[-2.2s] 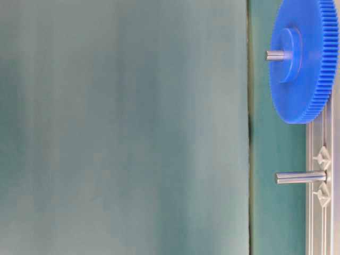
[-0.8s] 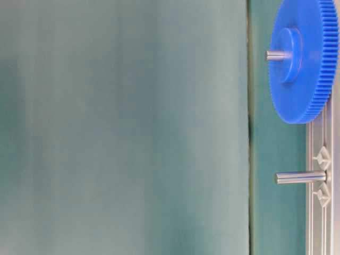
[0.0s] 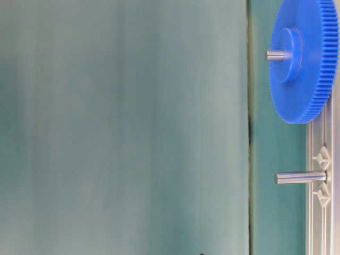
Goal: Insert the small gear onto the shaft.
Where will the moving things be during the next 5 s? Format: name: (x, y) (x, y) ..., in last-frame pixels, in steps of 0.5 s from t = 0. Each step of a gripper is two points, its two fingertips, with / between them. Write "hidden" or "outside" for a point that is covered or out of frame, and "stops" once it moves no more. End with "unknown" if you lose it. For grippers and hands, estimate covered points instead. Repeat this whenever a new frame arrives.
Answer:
black robot gripper: outside (260, 248)/(253, 240) (305, 231)/(302, 223) (339, 212)/(339, 204) (339, 200)/(339, 192) (339, 207)/(339, 199) (339, 210)/(339, 202) outside outside outside outside

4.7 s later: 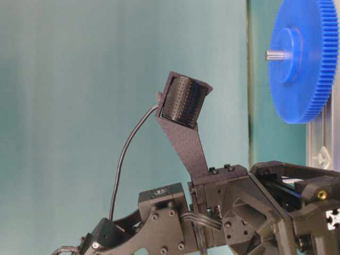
small blue gear: hidden hidden hidden hidden hidden hidden hidden (339, 183) (283, 169) (227, 164) (214, 173)
black robot gripper: outside outside outside outside outside outside outside (339, 194)/(339, 181) (276, 174)/(269, 167) (221, 166)/(216, 162) (209, 173)/(205, 170)

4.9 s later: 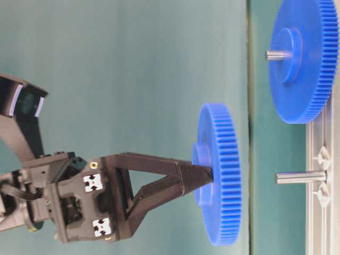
small blue gear: (218, 174) (202, 167) (213, 171) (237, 179) (259, 186) (270, 186) (278, 184) (276, 182) (280, 181) (284, 181) (288, 180)
black robot gripper: (212, 175)/(209, 172) (196, 166)/(193, 165) (208, 169)/(205, 168) (234, 178)/(230, 176) (256, 185)/(252, 183) (268, 185)/(264, 183) (276, 184)/(272, 182) (274, 181)/(269, 180) (278, 181)/(273, 179) (282, 181)/(278, 179) (286, 181)/(281, 179)

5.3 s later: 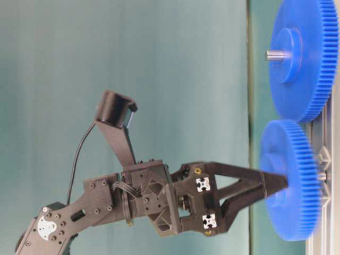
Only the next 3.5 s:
small blue gear: (291, 180) (311, 177) stops
black robot gripper: (288, 182)/(283, 180) (279, 177)/(275, 175) (279, 177)/(275, 175) (275, 176)/(271, 174) (244, 177)/(241, 175) (216, 188)/(213, 183) (202, 189)/(198, 183) (192, 188)/(188, 181)

